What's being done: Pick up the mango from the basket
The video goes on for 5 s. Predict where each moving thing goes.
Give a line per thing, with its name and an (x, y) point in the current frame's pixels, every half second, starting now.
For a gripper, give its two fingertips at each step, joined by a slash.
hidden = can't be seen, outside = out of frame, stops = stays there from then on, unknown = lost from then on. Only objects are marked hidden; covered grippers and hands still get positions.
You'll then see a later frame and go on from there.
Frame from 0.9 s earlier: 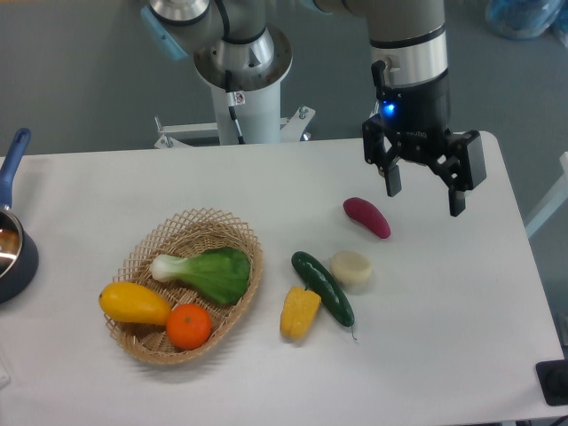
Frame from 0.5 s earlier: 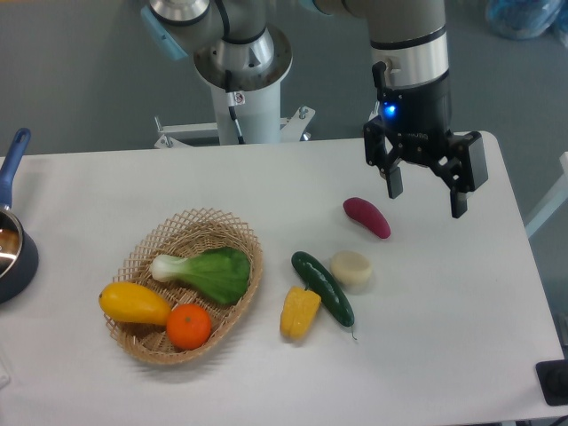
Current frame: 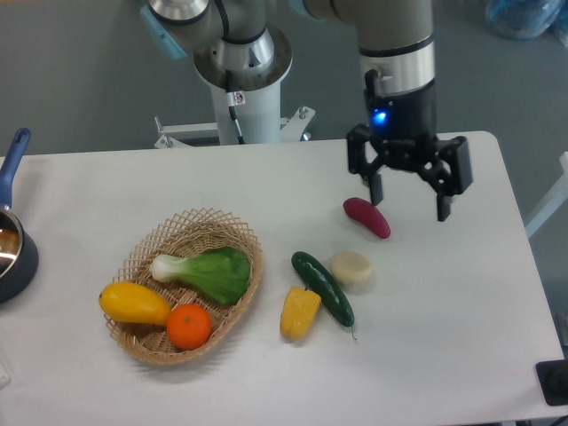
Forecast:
yellow mango: (135, 304) (135, 304) (135, 304) (135, 304) (135, 304) (135, 304) (135, 304) (135, 304) (135, 304) (142, 295) (198, 286)
gripper: (454, 206)/(390, 196) (377, 237)/(316, 228) (257, 283)/(212, 259) (160, 299)/(141, 260) (137, 306)/(125, 264) (141, 315)/(129, 273) (146, 322)/(133, 279) (147, 330)/(135, 288) (145, 323)/(138, 299) (146, 312)/(138, 289) (203, 298)/(187, 279)

